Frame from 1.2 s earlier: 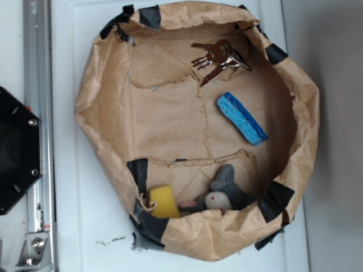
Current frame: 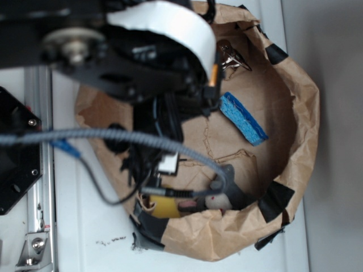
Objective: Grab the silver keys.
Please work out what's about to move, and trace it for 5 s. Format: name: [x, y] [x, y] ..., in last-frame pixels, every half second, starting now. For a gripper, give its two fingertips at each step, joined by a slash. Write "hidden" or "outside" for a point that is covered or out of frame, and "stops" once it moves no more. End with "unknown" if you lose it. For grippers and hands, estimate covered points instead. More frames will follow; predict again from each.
robot's right gripper: [176, 79]/[168, 151] [195, 71]/[181, 136] [200, 74]/[185, 136] [229, 82]/[212, 136] [231, 66]/[217, 118] [229, 53]/[214, 107] [232, 39]/[220, 95] [234, 30]/[223, 87] [230, 41]/[216, 93] [228, 40]/[214, 91] [231, 34]/[217, 86]

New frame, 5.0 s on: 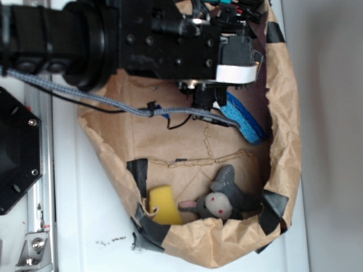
robot's right gripper: [231, 34]/[217, 86] [228, 29]/[213, 82] [230, 32]/[214, 84] [231, 32]/[215, 85] [231, 34]/[216, 83] [230, 47]/[218, 82] [227, 52]/[222, 69] [225, 55]/[221, 68] [220, 69]/[213, 85] [204, 80]/[196, 98] [209, 85]/[204, 102]

